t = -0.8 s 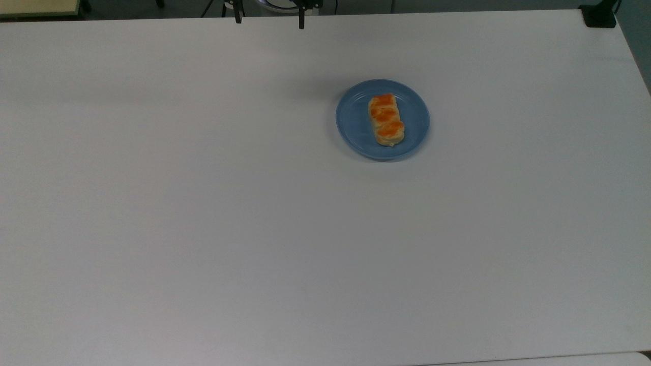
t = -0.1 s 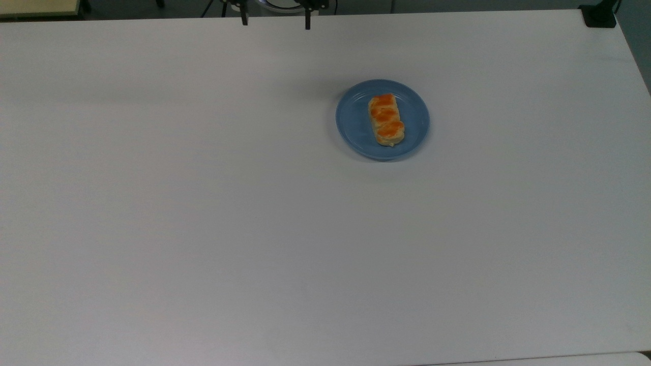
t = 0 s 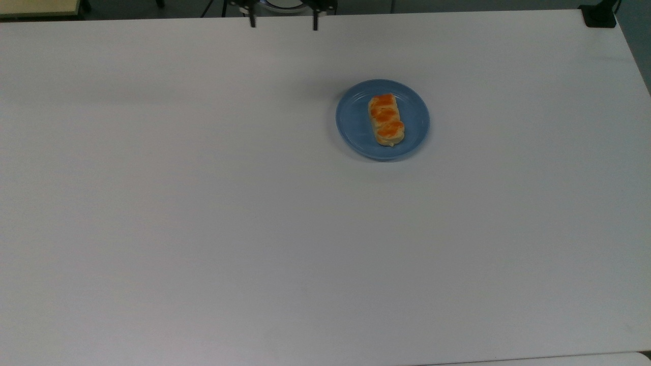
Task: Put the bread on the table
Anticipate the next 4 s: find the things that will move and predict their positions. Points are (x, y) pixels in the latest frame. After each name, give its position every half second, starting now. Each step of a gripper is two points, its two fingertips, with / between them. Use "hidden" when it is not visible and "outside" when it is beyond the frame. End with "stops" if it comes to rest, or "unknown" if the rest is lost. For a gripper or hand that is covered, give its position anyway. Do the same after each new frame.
golden bread roll: (387, 120) (387, 120) (387, 120) (387, 119) (378, 118) (316, 124) (250, 136) stops
gripper: (259, 25)/(314, 29) (349, 71)/(396, 69) (361, 110)/(401, 108) (370, 122)/(403, 120) (382, 115)/(391, 115) (309, 121)/(317, 121) (244, 132)/(258, 132) (223, 130)/(268, 131) (227, 45)/(281, 52)

